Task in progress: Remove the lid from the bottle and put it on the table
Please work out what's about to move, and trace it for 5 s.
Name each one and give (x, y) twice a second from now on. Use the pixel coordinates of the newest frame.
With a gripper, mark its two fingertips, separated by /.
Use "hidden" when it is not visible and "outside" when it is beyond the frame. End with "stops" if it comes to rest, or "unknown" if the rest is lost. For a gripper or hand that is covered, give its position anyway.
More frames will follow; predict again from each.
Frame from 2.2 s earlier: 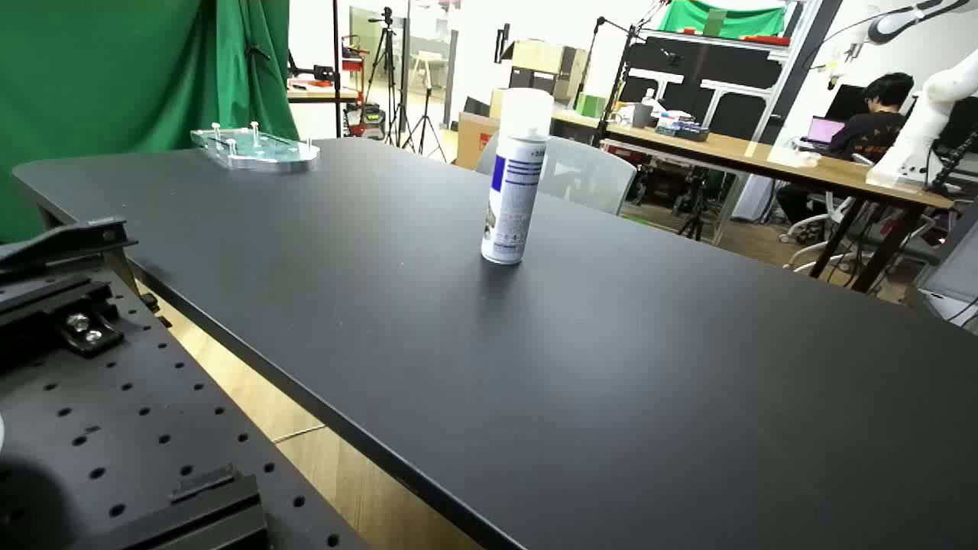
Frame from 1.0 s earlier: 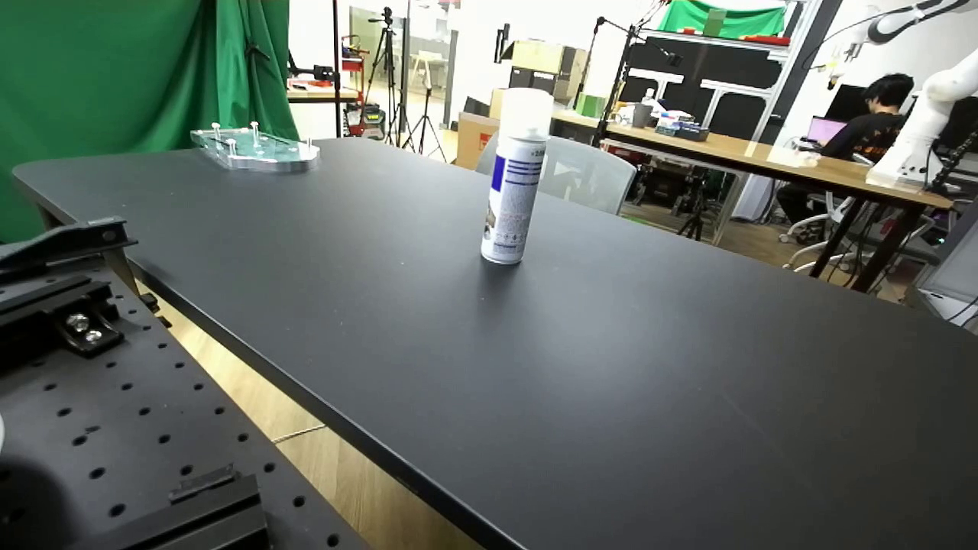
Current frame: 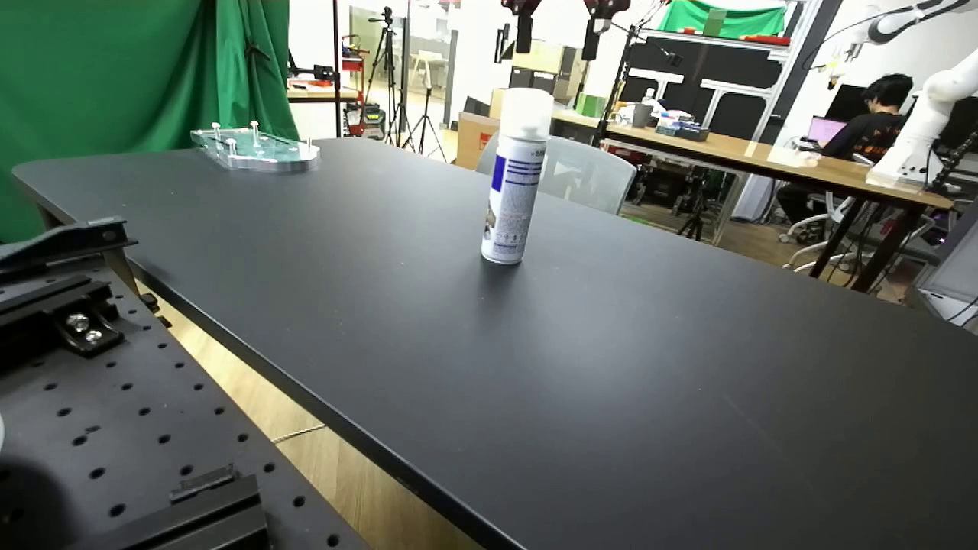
gripper: (586, 61)/(525, 55) (564, 77)/(507, 69) (561, 83)/(505, 74) (560, 95)/(505, 85) (554, 103)/(503, 94) (541, 105)/(517, 100) (534, 90)/(528, 89) (544, 94)/(507, 85) (539, 96)/(471, 71) (585, 93)/(507, 72) (608, 94)/(529, 78)

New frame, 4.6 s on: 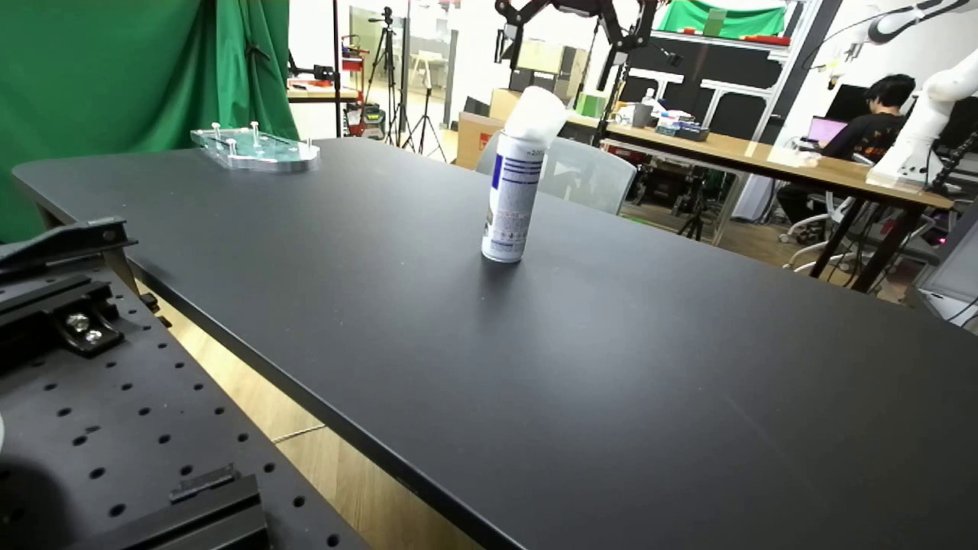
translucent white plastic lid: (536, 116) (536, 116) (536, 116) (536, 116) (533, 115) (533, 113) (529, 100) (518, 80) (491, 100) (471, 128) (456, 155)
gripper: (596, 91)/(517, 73) (608, 94)/(529, 78) (607, 95)/(528, 79) (589, 98)/(515, 84) (576, 110)/(507, 96) (554, 112)/(516, 104) (550, 100)/(512, 91) (543, 72)/(501, 66) (508, 90)/(469, 85) (482, 131)/(445, 130) (463, 146)/(429, 146)

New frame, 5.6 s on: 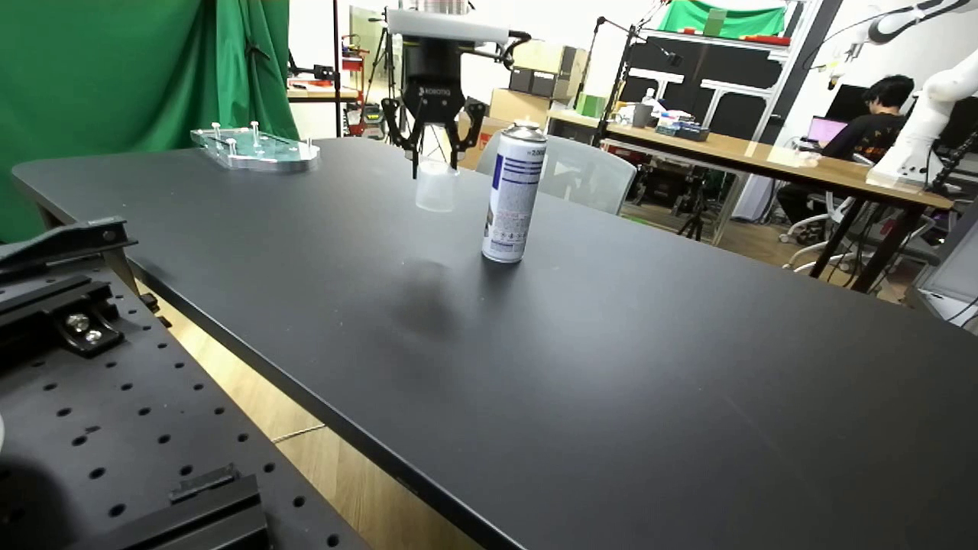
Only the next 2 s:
translucent white plastic lid: (437, 188) (442, 201) (443, 213) stops
gripper: (451, 180)/(418, 179) (456, 197)/(426, 200) (455, 199)/(419, 204) (454, 188)/(399, 193) (450, 149)/(393, 153)

